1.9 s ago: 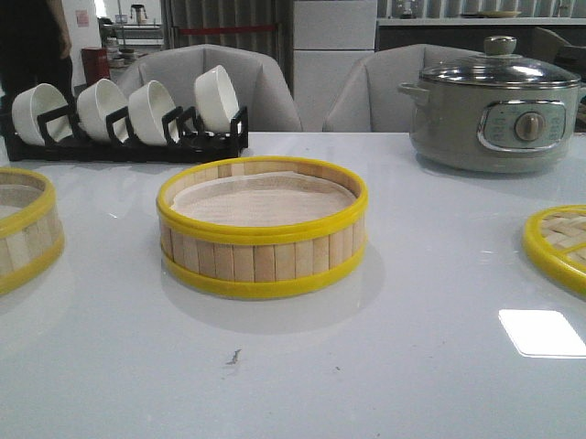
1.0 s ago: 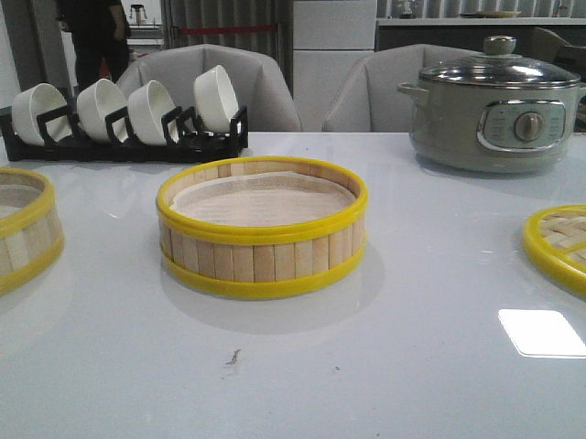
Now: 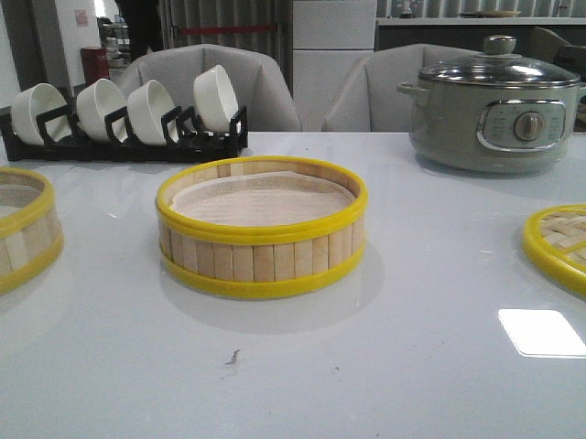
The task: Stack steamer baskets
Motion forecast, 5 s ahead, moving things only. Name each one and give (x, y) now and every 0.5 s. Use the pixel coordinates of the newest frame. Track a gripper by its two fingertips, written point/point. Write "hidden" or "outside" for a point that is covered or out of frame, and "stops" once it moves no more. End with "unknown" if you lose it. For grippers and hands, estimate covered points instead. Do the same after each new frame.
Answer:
left gripper: outside outside outside outside outside outside outside outside outside (2, 197)/(60, 211) (22, 208)/(51, 218)

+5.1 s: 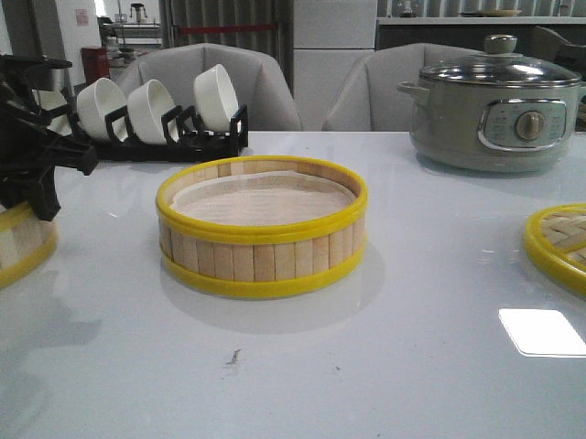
bamboo steamer basket with yellow rims: (18, 227) (44, 134) (191, 124) (247, 161) (253, 168) (257, 168) (259, 169) (259, 174) stops
left gripper: (27, 211)/(49, 219) (81, 102)/(103, 109) (262, 84)/(287, 92) (325, 130)/(351, 140) (335, 152)/(361, 160) (340, 153)/(367, 162) (342, 154)/(369, 163) (336, 151)/(376, 162) outside outside outside

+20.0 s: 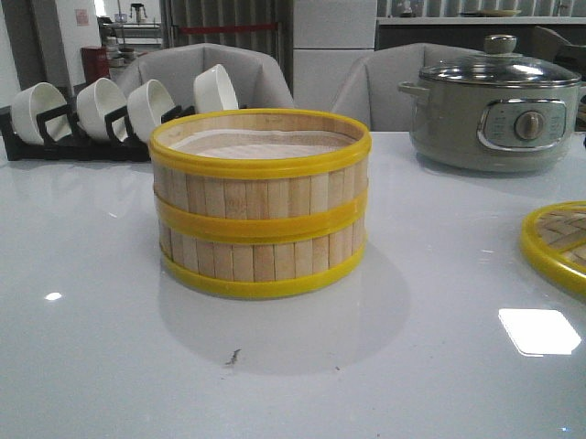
woven steamer lid with yellow rim: (561, 246) (527, 124) (364, 41) (315, 75) (266, 108) (253, 112) (252, 112) (256, 121) (258, 127) (255, 123) (255, 123)
right gripper: outside (537, 85)/(568, 87) outside outside (259, 66)/(288, 69) (246, 71)/(275, 73) (244, 72)/(274, 74) (245, 81)/(274, 82) stops

